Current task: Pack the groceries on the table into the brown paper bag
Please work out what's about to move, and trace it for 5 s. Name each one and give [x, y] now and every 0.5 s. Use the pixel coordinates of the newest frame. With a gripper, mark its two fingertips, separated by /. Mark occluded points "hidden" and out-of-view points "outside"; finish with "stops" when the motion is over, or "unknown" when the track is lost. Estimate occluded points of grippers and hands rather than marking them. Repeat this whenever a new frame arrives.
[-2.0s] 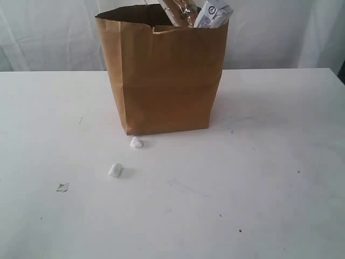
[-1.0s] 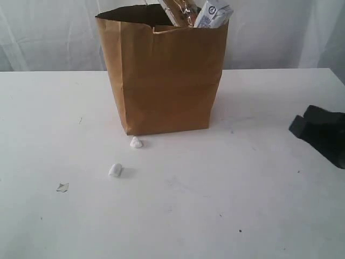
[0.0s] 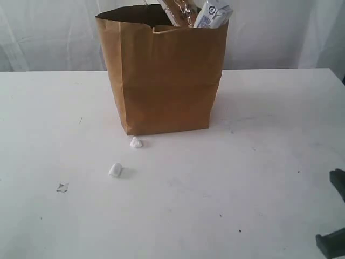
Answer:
robot's left gripper: outside outside outside outside outside outside outside outside [42, 114]/[44, 114] [104, 123]/[129, 134] [121, 121]/[148, 138]
robot's right gripper: [333, 178]/[333, 178] outside outside outside stops

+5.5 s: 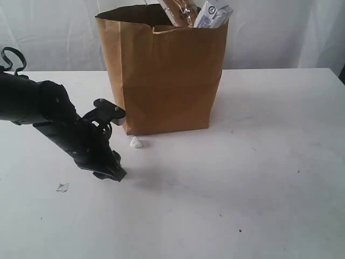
cylindrical white marshmallow: hidden hidden [111, 140] [65, 43] hidden hidden hidden [130, 5] hidden hidden hidden
robot's left gripper: [127, 134]/[145, 145] [136, 138]/[138, 139] [125, 107]/[127, 108] outside outside outside outside outside outside outside [86, 78]/[87, 77]

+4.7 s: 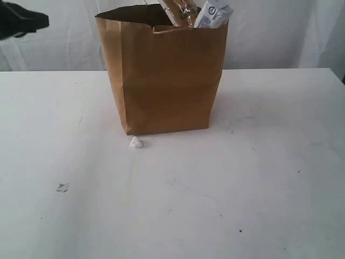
robot's left gripper: [75, 10]/[75, 10] [86, 98]/[88, 97] [138, 118]/[146, 120] [144, 120]/[179, 119] [157, 123]/[190, 127] [157, 132]/[184, 138] [173, 131]/[177, 132] [171, 110]/[175, 111] outside outside outside

